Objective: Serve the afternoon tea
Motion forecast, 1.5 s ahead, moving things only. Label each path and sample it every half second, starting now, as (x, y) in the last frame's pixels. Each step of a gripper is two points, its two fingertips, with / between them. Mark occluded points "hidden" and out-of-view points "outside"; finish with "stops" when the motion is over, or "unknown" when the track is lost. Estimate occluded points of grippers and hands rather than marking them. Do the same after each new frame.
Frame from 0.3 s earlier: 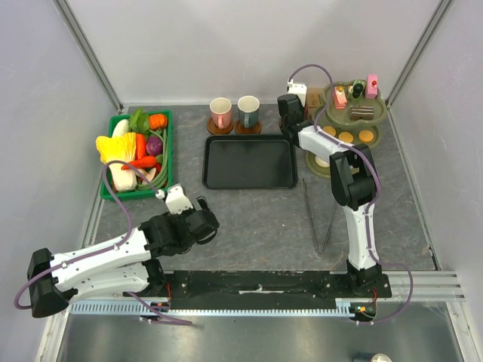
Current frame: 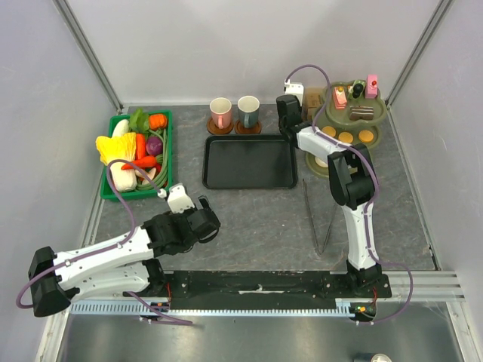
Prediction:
robot's right gripper: (291, 116)/(292, 116) (290, 119)/(299, 119) (283, 118)/(305, 119) (276, 105)/(303, 102)

